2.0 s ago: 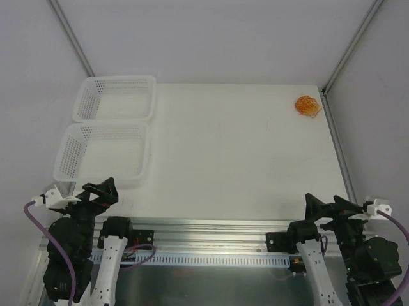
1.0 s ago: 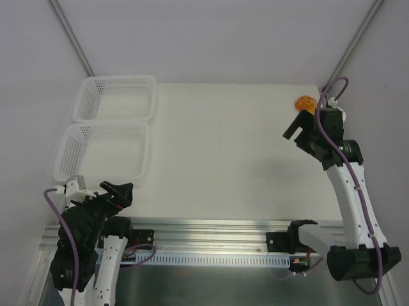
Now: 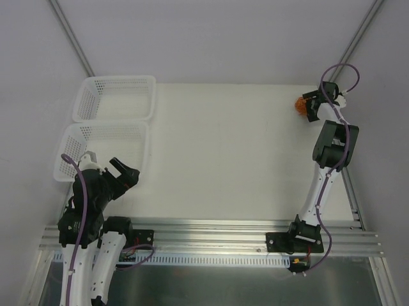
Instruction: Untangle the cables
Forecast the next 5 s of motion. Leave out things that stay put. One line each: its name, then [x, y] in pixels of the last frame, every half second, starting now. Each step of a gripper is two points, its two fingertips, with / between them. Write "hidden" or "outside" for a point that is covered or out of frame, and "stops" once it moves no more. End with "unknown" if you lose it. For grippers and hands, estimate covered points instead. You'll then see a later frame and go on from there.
tangle of orange and yellow cables: [307, 106] [302, 107] [239, 140] [229, 171] [226, 182] [226, 182] [226, 182] [215, 178] [197, 172] [193, 175] [192, 175]
short red cable: [307, 106] [303, 108] [240, 140] [232, 171] [229, 182] [229, 182] [229, 182] [233, 173] [244, 157] [273, 144] [295, 141]
thin yellow cable: [307, 106] [302, 107] [239, 140] [229, 170] [226, 181] [226, 181] [226, 181] [215, 176] [197, 170] [193, 173] [192, 174]
long red cable: [307, 106] [302, 107] [239, 142] [229, 173] [226, 184] [226, 184] [226, 184] [215, 180] [198, 174] [194, 178] [193, 179]
robot's left gripper: [118, 184]/[137, 170] [124, 183]/[143, 171] [140, 189]/[157, 181] [154, 194]/[169, 186] [183, 184]/[202, 181] [211, 181]/[228, 181] [216, 181]/[218, 181] [198, 177]/[199, 177] [184, 175]/[185, 175] [179, 180]/[179, 179] [177, 179]/[182, 178]
robot's right gripper: [305, 100]/[309, 115] [303, 114]/[303, 114] [249, 136]/[249, 136] [223, 179]/[236, 182] [244, 170]/[257, 170] [241, 173]/[250, 175] [239, 176]/[244, 176] [250, 168]/[250, 168] [288, 139]/[288, 139] [319, 120]/[319, 120] [311, 123]/[311, 123]

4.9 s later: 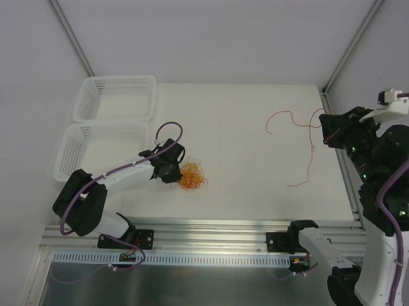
short red cable: [302, 136] [264, 161] [242, 171] [236, 175] [239, 175] [194, 114] [141, 86] [125, 95] [118, 102] stops
robot's left gripper: [177, 180]/[179, 179] [184, 166]/[204, 166] [224, 155]/[241, 172] [247, 159]/[254, 172] [252, 159]/[252, 160] [199, 94]/[200, 94] [121, 43]/[121, 43] [106, 54]/[107, 53] [100, 82]/[118, 70] [140, 101]/[158, 93] [181, 169]/[201, 171]
robot's right gripper: [323, 114]/[323, 114] [281, 149]/[281, 149] [264, 154]/[264, 154] [259, 155]/[259, 155] [258, 156]/[274, 151] [276, 160]/[298, 154] [273, 164]/[296, 160] [270, 163]/[292, 159] [267, 162]/[289, 160] [249, 174]/[268, 172] [223, 182]/[236, 180]

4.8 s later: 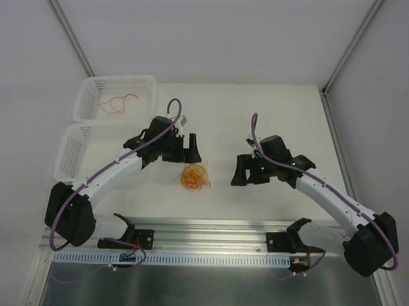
thin yellow cable: [195, 174] [195, 174] [195, 175] [194, 177] [194, 178] [194, 178] [197, 176] [228, 150] [258, 126] [291, 113] [284, 128]
long red cable: [196, 180] [196, 180] [195, 182] [195, 184] [195, 185] [194, 185] [193, 187] [191, 186] [191, 186] [190, 186] [193, 184]
robot's left gripper: [181, 157]/[200, 158] [180, 171]/[199, 173] [183, 181]/[194, 182] [185, 182]/[190, 183] [184, 183]/[185, 183] [184, 182]/[185, 182] [181, 185]/[181, 185] [178, 187]/[179, 187] [181, 185]/[182, 185] [179, 184]/[179, 184] [174, 173]/[194, 172]
robot's right gripper: [232, 183]/[247, 181] [214, 176]/[224, 176] [200, 159]/[210, 158] [197, 162]/[202, 161] [194, 161]/[200, 159] [195, 165]/[197, 165] [214, 159]/[214, 159] [278, 114]/[278, 114] [309, 88]/[309, 88] [362, 56]/[362, 56] [304, 104]/[304, 104]

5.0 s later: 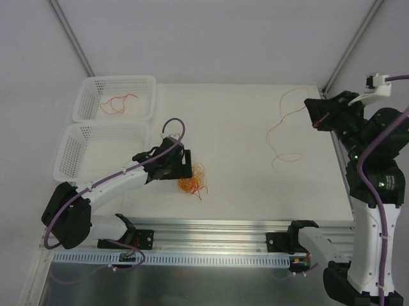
thin yellow cable: [286, 126] [262, 157] [250, 170] [249, 168] [229, 131] [171, 92] [105, 115] [107, 156] [111, 163] [109, 163] [107, 162]
robot's left gripper: [174, 175]/[192, 174] [195, 155]/[214, 162] [234, 165]/[246, 180] [253, 166]/[253, 167] [249, 126]/[249, 127] [165, 59]/[166, 59] [82, 83]/[83, 82] [91, 128]/[95, 126] [93, 142]/[114, 130] [146, 164]/[167, 161] [170, 180]/[189, 179]
robot's right gripper: [309, 98]/[309, 98] [278, 141]/[278, 141] [270, 147]/[270, 147] [269, 152]/[269, 152] [270, 161]/[290, 157] [275, 167]/[297, 164] [269, 174]/[290, 172] [264, 177]/[283, 174] [240, 186]/[257, 181] [212, 181]/[222, 177] [204, 176]/[206, 176]

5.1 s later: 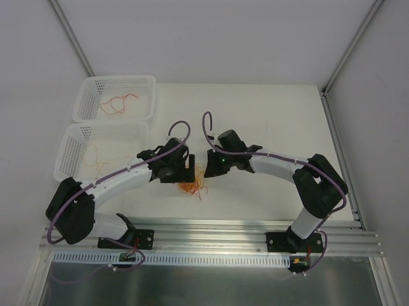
tangle of orange and yellow cables: [191, 178] [189, 174] [187, 170] [193, 171] [199, 173] [204, 173] [204, 173] [200, 170] [196, 167] [194, 170] [195, 173]
long red cable: [193, 184] [189, 180] [185, 176] [193, 178] [201, 180] [206, 182] [206, 182] [205, 177] [224, 163] [296, 153] [318, 153]
robot's left gripper: [176, 181]/[194, 180] [188, 179]/[189, 179] [175, 171]/[176, 171] [170, 170]/[171, 170] [189, 167]/[190, 167] [197, 168]/[197, 167] [198, 168]/[199, 168] [187, 165]/[188, 165] [177, 169]/[177, 169] [173, 175]/[174, 174] [171, 175]/[173, 175]
robot's right gripper: [205, 176]/[205, 176] [226, 167]/[226, 167] [299, 136]/[299, 136] [334, 105]/[334, 105] [271, 157]/[281, 161] [230, 176]/[243, 174] [212, 194]/[223, 192] [220, 191]/[220, 191] [278, 145]/[278, 145] [349, 126]/[349, 126] [358, 120]/[358, 120]

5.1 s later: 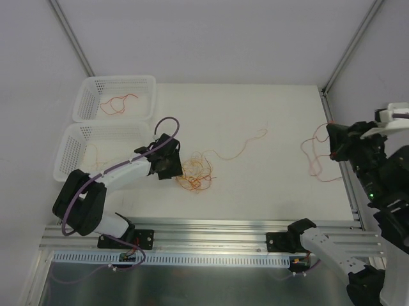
long red cable: [319, 154] [247, 165] [247, 175] [235, 175] [234, 164] [226, 144] [182, 87] [133, 72] [120, 92] [127, 100] [125, 99]
robot's left gripper: [171, 176]/[181, 174] [175, 165]/[196, 168] [211, 156]/[226, 176] [237, 161]/[248, 183] [247, 168]/[247, 169] [232, 125]/[233, 126] [174, 50]/[175, 50] [115, 36]/[116, 36] [102, 66]/[115, 60] [111, 90]/[129, 79] [173, 153]/[192, 153]
robot's right gripper: [330, 123]/[330, 123] [280, 137]/[280, 137] [263, 142]/[263, 142] [258, 144]/[258, 144] [260, 148]/[263, 146] [271, 161]/[294, 153] [272, 166]/[295, 160] [270, 167]/[292, 162] [264, 167]/[286, 162] [252, 170]/[272, 164] [228, 181]/[243, 176]

